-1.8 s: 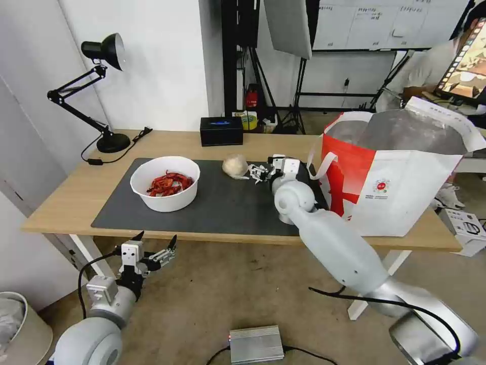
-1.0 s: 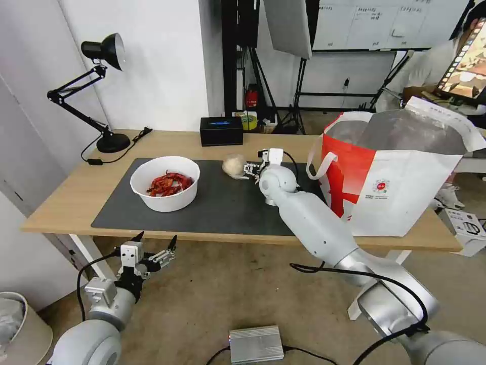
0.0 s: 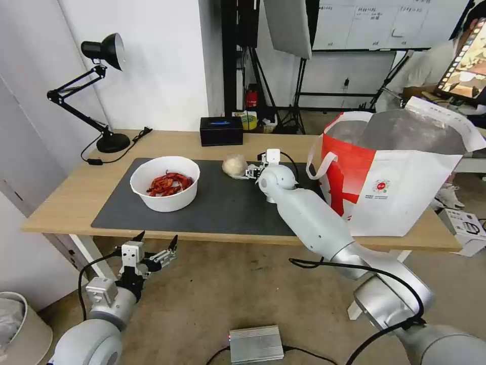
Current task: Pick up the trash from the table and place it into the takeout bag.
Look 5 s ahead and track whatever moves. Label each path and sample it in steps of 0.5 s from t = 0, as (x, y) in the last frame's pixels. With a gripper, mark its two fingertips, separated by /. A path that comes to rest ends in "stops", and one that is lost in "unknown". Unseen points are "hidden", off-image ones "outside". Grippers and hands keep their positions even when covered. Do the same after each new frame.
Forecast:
crumpled white tissue: (257, 170) (257, 170) (260, 172) (268, 171) (271, 153) (275, 135) (308, 112) (346, 109) (366, 112) (376, 106) (382, 116)
robot's left gripper: (142, 233)/(177, 236) (143, 234)/(177, 236) (143, 233)/(177, 236) (142, 232)/(177, 234) (140, 234)/(175, 236) (138, 234)/(174, 235) (140, 234)/(176, 234) (147, 232)/(182, 234) (151, 234)/(187, 236) stops
robot's right gripper: (275, 171)/(251, 170) (269, 175)/(255, 174) (264, 174)/(264, 174) (273, 173)/(273, 172) (273, 160)/(273, 160) (281, 136)/(281, 136) (320, 111)/(320, 111) (355, 116)/(355, 116) (372, 117)/(371, 117) (382, 112)/(382, 112) (387, 122)/(386, 122)

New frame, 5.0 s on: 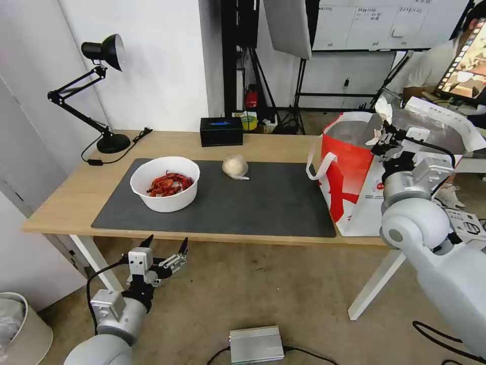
robot's left gripper: (151, 237)/(187, 239) (150, 239)/(186, 240) (149, 238)/(185, 240) (146, 235)/(183, 237) (142, 231)/(178, 232) (140, 230)/(176, 232) (142, 232)/(177, 235) (142, 232)/(177, 235) (142, 234)/(177, 236) (139, 239)/(174, 240) (134, 241)/(169, 241)
robot's right gripper: (387, 122)/(386, 122) (395, 127)/(371, 122) (401, 131)/(362, 122) (374, 107)/(336, 103) (326, 168)/(291, 176) (318, 214)/(286, 222) (320, 230)/(287, 237) (320, 228)/(287, 234) (295, 177)/(266, 182) (268, 151)/(243, 154) (247, 146)/(224, 147)

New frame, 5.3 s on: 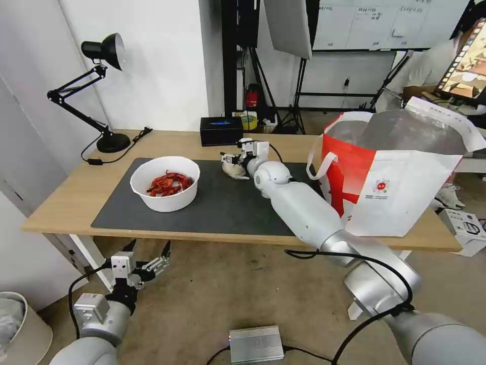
small knotted plastic bag of scraps: (235, 167) (236, 166) (237, 165) (238, 164) (252, 152) (273, 130) (305, 114) (349, 109) (365, 114) (374, 121) (384, 129)
robot's right gripper: (245, 152)/(222, 153) (245, 160)/(222, 163) (244, 164)/(225, 166) (240, 161)/(233, 162) (254, 152)/(252, 152) (268, 130)/(267, 130) (314, 107)/(313, 107) (355, 107)/(353, 107) (370, 121)/(369, 121) (380, 128)/(375, 128) (403, 126)/(373, 124)

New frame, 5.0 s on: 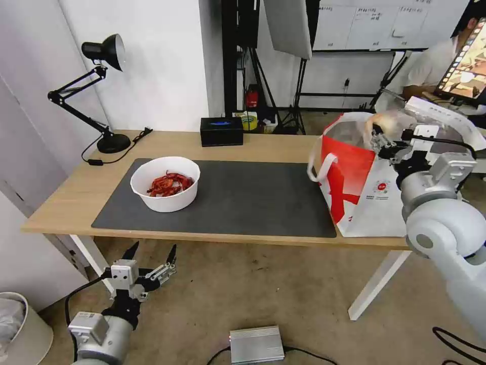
small knotted plastic bag of scraps: (384, 129) (371, 135) (363, 138) hidden hidden hidden hidden hidden hidden hidden hidden
robot's left gripper: (136, 244)/(175, 246) (137, 243)/(175, 245) (136, 243)/(174, 244) (134, 243)/(173, 245) (133, 242)/(171, 243) (132, 239)/(169, 240) (134, 235)/(170, 237) (135, 234)/(171, 235) (124, 217)/(161, 216) (109, 180)/(142, 170) (112, 182)/(144, 174)
robot's right gripper: (403, 126)/(373, 124) (406, 128)/(364, 126) (409, 127)/(366, 125) (411, 123)/(368, 120) (355, 120)/(317, 123) (323, 190)/(289, 197) (332, 216)/(296, 221) (335, 228)/(298, 232) stops

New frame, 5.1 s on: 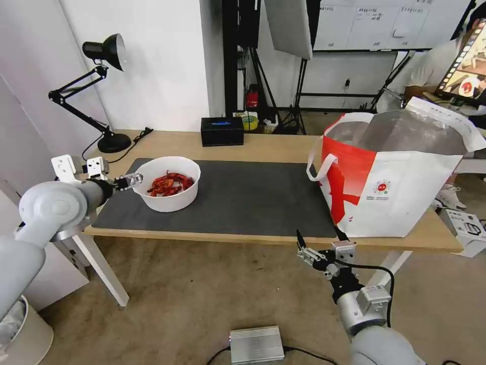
white bowl of crayfish shells: (166, 183) (166, 183) (166, 183) (166, 183) (168, 186) (176, 185) (199, 166) (241, 139) (287, 111) (333, 83) (371, 84)
robot's left gripper: (108, 184)/(141, 175) (122, 186)/(152, 178) (125, 191)/(155, 183) (130, 193)/(149, 188) (139, 192)/(142, 191) (144, 178)/(145, 178) (165, 155)/(165, 155) (198, 128)/(198, 128) (257, 94)/(257, 94) (287, 77)/(288, 77) (325, 77)/(325, 77)

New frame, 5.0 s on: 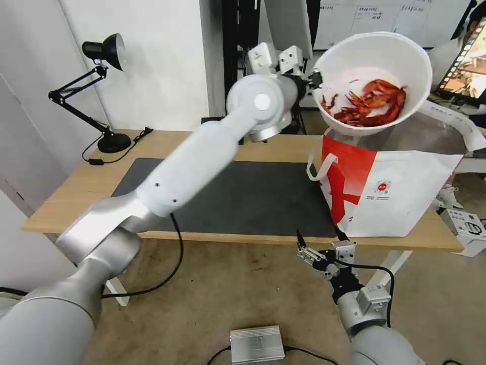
white bowl of crayfish shells: (371, 84) (396, 93) (381, 110) (364, 132) hidden hidden hidden hidden hidden hidden hidden
robot's left gripper: (325, 77)/(325, 77) (344, 87)/(344, 87) (335, 103)/(335, 103) (336, 102)/(345, 99) (320, 99)/(351, 91) (258, 114)/(291, 109) (197, 145)/(228, 147) (153, 177)/(185, 180) (121, 200)/(156, 202) (108, 218)/(144, 217) (110, 230)/(145, 228)

